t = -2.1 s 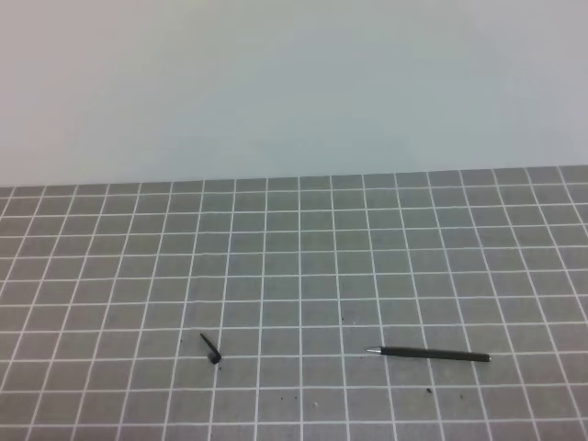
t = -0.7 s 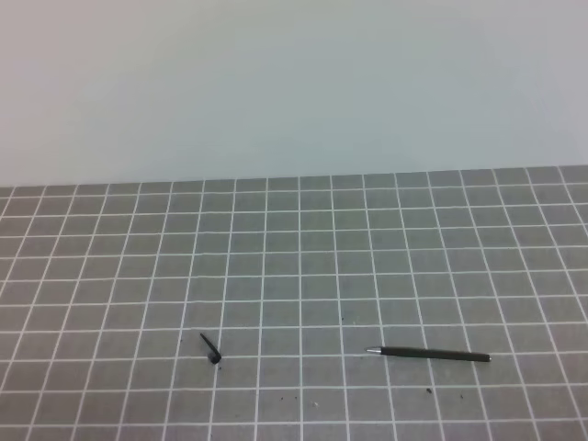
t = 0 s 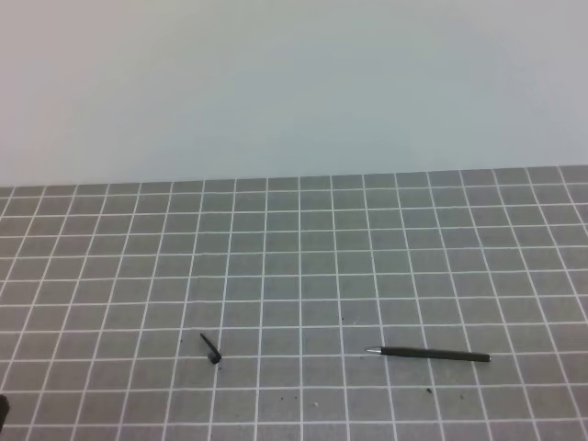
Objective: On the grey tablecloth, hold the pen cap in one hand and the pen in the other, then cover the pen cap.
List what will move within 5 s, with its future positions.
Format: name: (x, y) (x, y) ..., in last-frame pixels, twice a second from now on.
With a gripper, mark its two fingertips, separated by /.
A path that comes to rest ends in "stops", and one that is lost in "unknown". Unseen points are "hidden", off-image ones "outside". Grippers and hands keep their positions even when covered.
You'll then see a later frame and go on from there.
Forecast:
left gripper: (2, 398)/(6, 403) (2, 391)/(7, 396) (11, 368)/(23, 377) (21, 339)/(43, 358) (11, 317)/(36, 341) (67, 283)/(112, 285) (141, 291)/(184, 299) (174, 302)/(213, 324) (170, 319)/(198, 346) (176, 331)/(205, 353) (182, 340)/(217, 355)
right gripper: outside outside outside outside (560, 371)/(563, 346) (553, 380)/(557, 354) (549, 392)/(553, 366) (541, 412)/(543, 386) (536, 425)/(539, 399) (534, 431)/(537, 409) (532, 436)/(535, 419)

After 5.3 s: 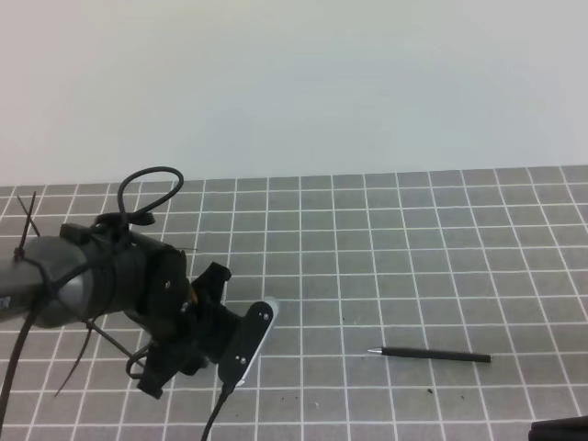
small black pen cap: hidden hidden hidden hidden hidden hidden hidden (288, 322) (309, 257) (284, 227) (244, 191)
left gripper: (187, 345)/(224, 356) (195, 345)/(219, 355) (202, 344)/(215, 350) (205, 329)/(215, 334) (245, 322)/(256, 328) (262, 322)/(273, 327) (268, 326)/(279, 332) (287, 315)/(297, 322) (314, 248)/(314, 259) (289, 218)/(286, 231) (250, 182)/(246, 195)
right gripper: (530, 439)/(534, 425) (530, 439)/(534, 425) (530, 439)/(534, 425) (530, 439)/(534, 424) (532, 436)/(535, 419) (540, 428)/(542, 402) (542, 428)/(544, 402) (543, 429)/(543, 403) (525, 409)/(521, 387) (481, 396)/(476, 379) (467, 384)/(460, 368)

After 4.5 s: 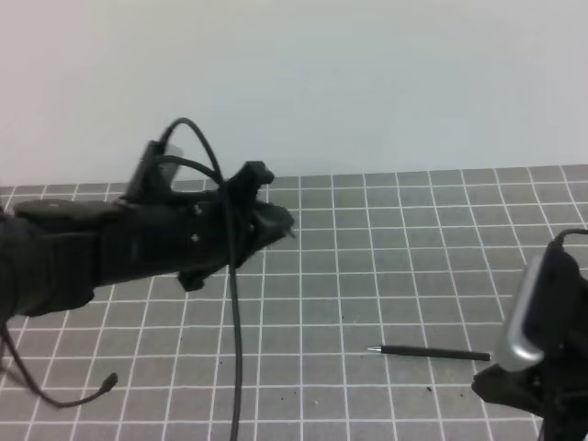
small black pen cap: (284, 227) (244, 191) (243, 194) (243, 196) (253, 198) (254, 199) (254, 199) (264, 194) (265, 186) (260, 177) (258, 169)
black pen: (429, 354) (429, 354) (429, 354) (429, 354) (429, 354) (430, 360) (432, 350) (361, 321) (334, 294) (335, 269) (336, 250)
left gripper: (289, 218)/(286, 231) (250, 182)/(246, 195) (249, 186)/(245, 198) (249, 186)/(245, 199) (258, 189)/(254, 202) (259, 190)/(256, 203) (260, 190)/(256, 203) (271, 186)/(265, 199) (271, 178)/(265, 192) (266, 168)/(259, 183) (263, 161)/(256, 176)
right gripper: (481, 396)/(476, 379) (467, 384)/(460, 368) (462, 376)/(468, 354) (445, 366)/(453, 342) (435, 377)/(438, 345) (431, 372)/(434, 353) (429, 356)/(433, 345) (358, 331)/(354, 317) (332, 307)/(324, 292) (335, 285)/(327, 269) (337, 267)/(329, 251)

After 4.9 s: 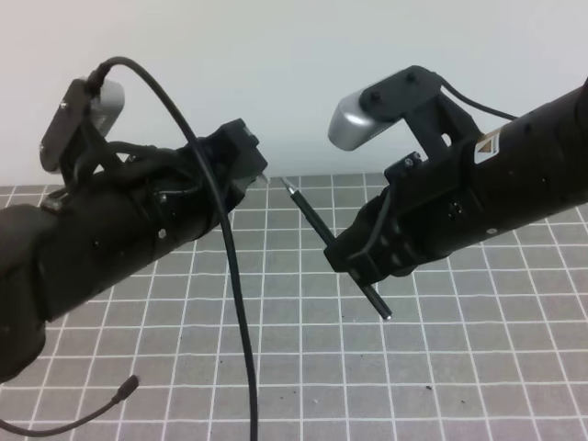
small black pen cap: (256, 169) (264, 171) (271, 172) (277, 173) (278, 171) (284, 170) (295, 175) (307, 183) (300, 149) (363, 130) (365, 218)
black pen: (336, 249) (335, 254) (335, 258) (336, 256) (333, 249) (328, 237) (332, 235) (342, 243) (335, 216) (396, 194) (396, 274)
left gripper: (262, 161)/(254, 175) (269, 162)/(262, 177) (276, 164)/(269, 179) (282, 165)/(275, 180) (284, 163)/(277, 178) (289, 162)/(282, 176) (301, 167)/(293, 181) (314, 175)/(306, 189) (340, 177)/(338, 202) (320, 153)/(300, 202) (230, 200)/(245, 269)
right gripper: (337, 266)/(329, 250) (336, 271)/(328, 255) (336, 276)/(327, 260) (336, 275)/(328, 257) (332, 265)/(324, 247) (324, 250)/(316, 232) (325, 246)/(318, 228) (334, 252)/(327, 233) (336, 237)/(330, 220) (397, 216)/(389, 198) (395, 288)/(387, 269)

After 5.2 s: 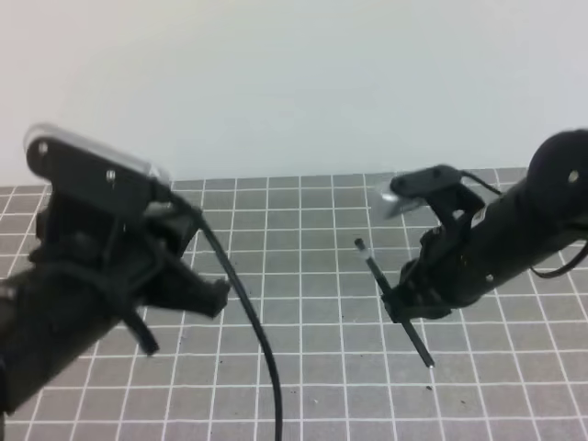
small black pen cap: (366, 254) (369, 317) stops
black pen: (396, 306) (395, 354) stops
left gripper: (195, 219)/(223, 296) (184, 253)/(213, 331) (269, 284)/(264, 382) (290, 293)/(277, 395) (292, 294)/(277, 396) (227, 260)/(229, 361) outside outside outside outside outside
right gripper: (394, 317)/(386, 298) (390, 345)/(381, 322) (442, 288)/(424, 256) outside outside outside outside outside outside outside outside

